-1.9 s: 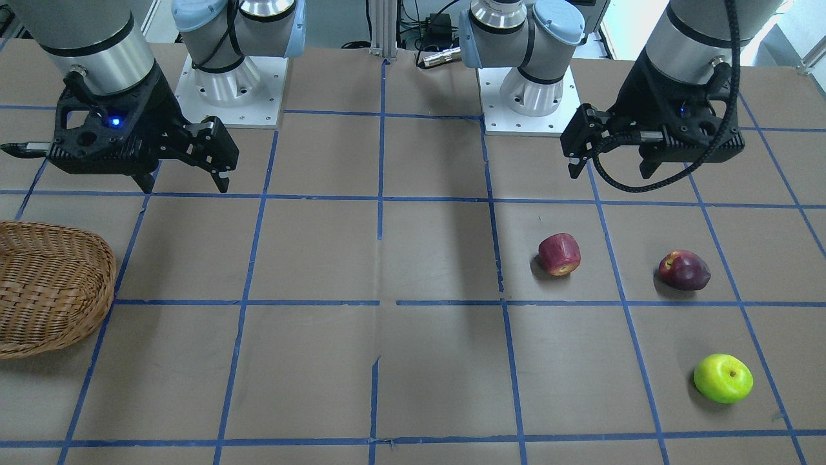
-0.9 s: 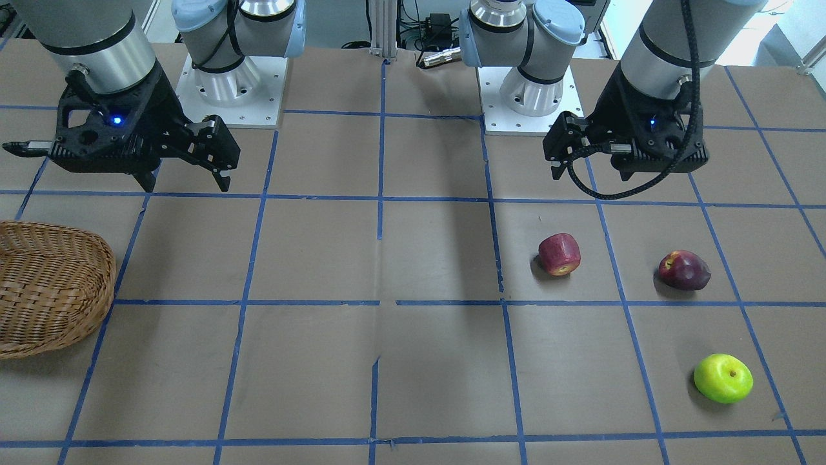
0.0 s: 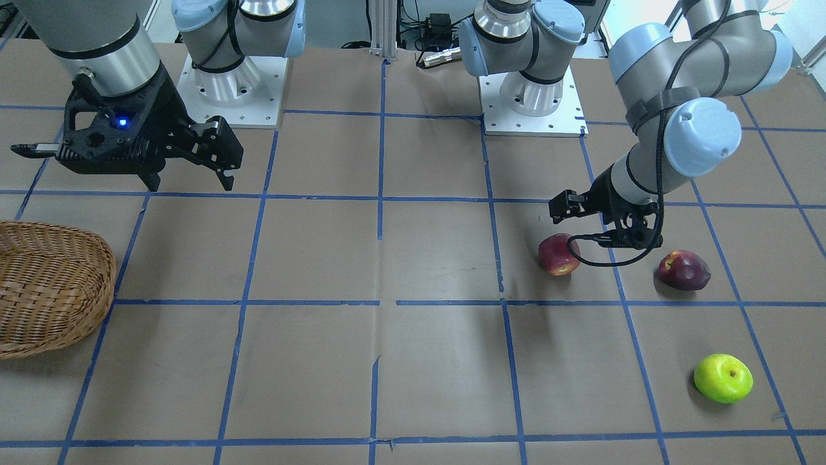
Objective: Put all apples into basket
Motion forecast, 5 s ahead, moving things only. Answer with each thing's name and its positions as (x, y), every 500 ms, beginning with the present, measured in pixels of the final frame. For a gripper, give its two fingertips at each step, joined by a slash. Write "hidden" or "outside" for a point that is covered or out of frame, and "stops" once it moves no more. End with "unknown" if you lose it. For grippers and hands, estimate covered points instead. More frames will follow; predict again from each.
red apple: (559, 254) (559, 254) (559, 254) (541, 255) (487, 259) (432, 262) (396, 265) (388, 267) (380, 270) stops
robot's left gripper: (601, 219)/(556, 218) (585, 232)/(543, 231) (582, 244)/(541, 244) (580, 254)/(542, 255) (560, 258)/(525, 260) (455, 255)/(418, 255) (403, 264)/(366, 264) (413, 278)/(367, 276) (531, 277)/(482, 274) (687, 261)/(641, 255) (724, 267)/(680, 256)
robot's right gripper: (230, 187)/(163, 188) (232, 188)/(165, 189) (232, 188)/(165, 189) (232, 189)/(166, 190) (232, 189)/(165, 190) (232, 189)/(165, 190) (231, 189)/(165, 190) (230, 189)/(164, 189) (241, 196)/(176, 196) (348, 242)/(290, 242) (401, 278)/(350, 275)

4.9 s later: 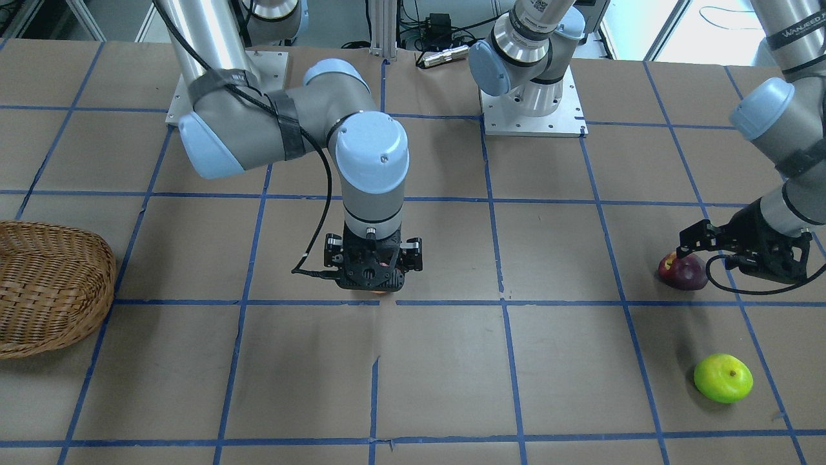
red apple: (379, 270) (379, 270) (367, 269) (353, 268) (343, 267) hidden hidden hidden hidden hidden hidden
dark purple apple: (683, 270) (683, 270) (683, 269) (683, 268) (657, 270) (558, 282) (458, 294) (410, 299) (399, 301) (387, 303) (383, 304)
robot's left gripper: (722, 266)/(678, 255) (721, 277)/(678, 261) (707, 278)/(666, 263) (700, 280)/(661, 266) (697, 266)/(659, 258) (618, 267)/(578, 265) (479, 289)/(436, 297) (418, 291)/(374, 298) (406, 294)/(360, 302) (437, 303)/(389, 313) (598, 310)/(551, 319)
robot's right gripper: (400, 274)/(349, 272) (405, 282)/(358, 284) (405, 266)/(360, 269) (400, 264)/(363, 269) (326, 265)/(283, 265) (140, 277)/(91, 273) (12, 264)/outside outside outside (52, 255)/outside (216, 265)/(159, 267)

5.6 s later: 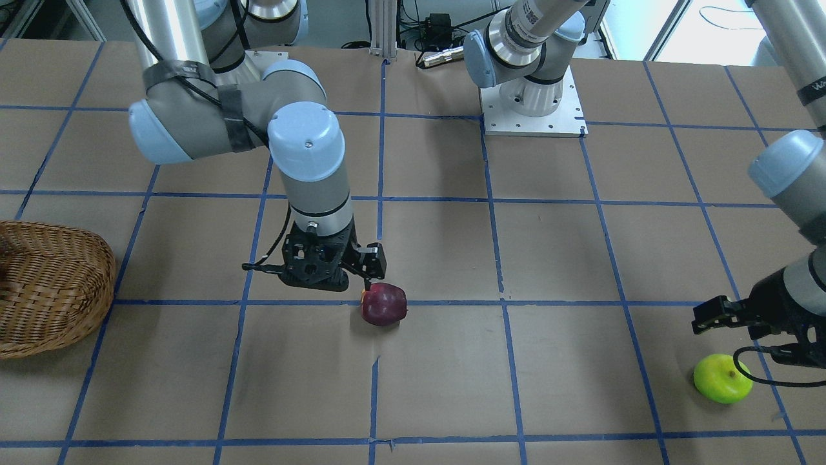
dark purple apple: (383, 304) (383, 304) (383, 304) (379, 303) (296, 298) (213, 293) (112, 278) (21, 257) stops
green apple: (723, 378) (723, 378) (723, 378) (718, 378) (636, 366) (555, 354) (463, 329) (388, 299) (384, 302) stops
robot's left gripper: (747, 334)/(695, 329) (767, 371)/(715, 363) (756, 377)/(707, 369) (745, 376)/(698, 369) (744, 376)/(700, 369) (647, 366)/(600, 363) (472, 318)/(423, 316) (405, 296)/(361, 295) (408, 299)/(361, 298) (533, 264)/(475, 265) (651, 190)/(584, 189)
robot's right gripper: (366, 285)/(315, 279) (405, 287)/(356, 285) (410, 298)/(362, 296) (409, 307)/(362, 306) (405, 305)/(361, 306) (321, 292)/(272, 294) (121, 279)/(64, 286) (38, 250)/outside (21, 248)/outside (24, 242)/outside (150, 252)/(93, 260)

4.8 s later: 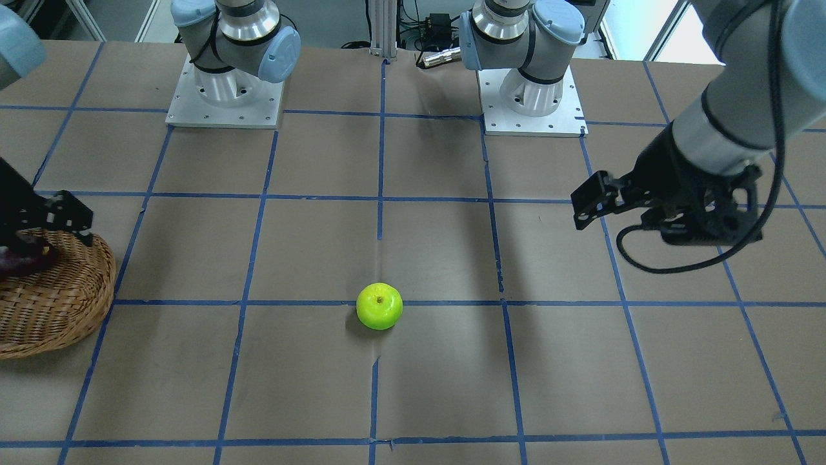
green apple: (379, 306) (379, 306) (379, 306) (379, 306) (379, 306) (379, 306) (316, 293) (236, 283) (150, 278) (64, 272) (59, 267)
robot's left gripper: (637, 224)/(575, 224) (603, 147)/(535, 147) (625, 131)/(564, 138) (635, 137)/(573, 145) (650, 152)/(586, 160) (648, 172)/(583, 179) (646, 169)/(581, 176) (630, 176)/(565, 180) stops
robot's right gripper: (90, 245)/(31, 255) (257, 275)/(202, 279) (382, 299)/(331, 295) (404, 303)/(355, 298) (403, 307)/(357, 302) (401, 308)/(356, 304) (369, 290)/(322, 289) (218, 271)/(166, 278) (83, 269)/(30, 278) (71, 263)/(17, 271) (63, 225)/(3, 234)

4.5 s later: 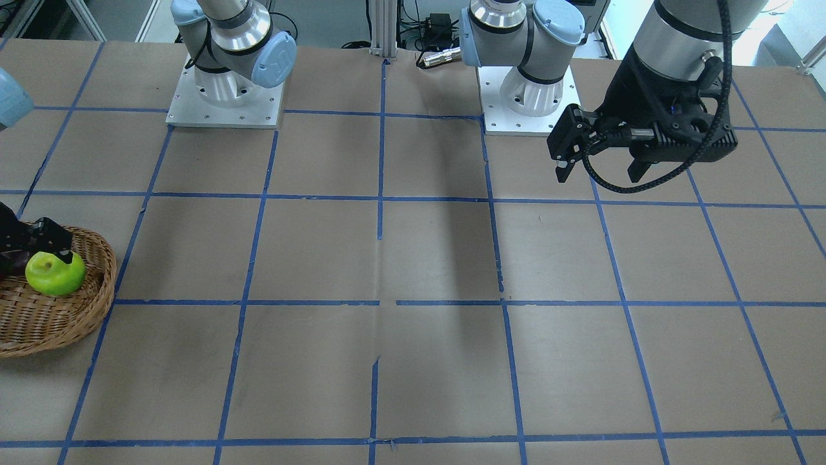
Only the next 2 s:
robot's right gripper: (71, 262)/(16, 270) (63, 219)/(3, 228) (122, 173)/(56, 173) (202, 162)/(137, 158) (210, 160)/(146, 156)

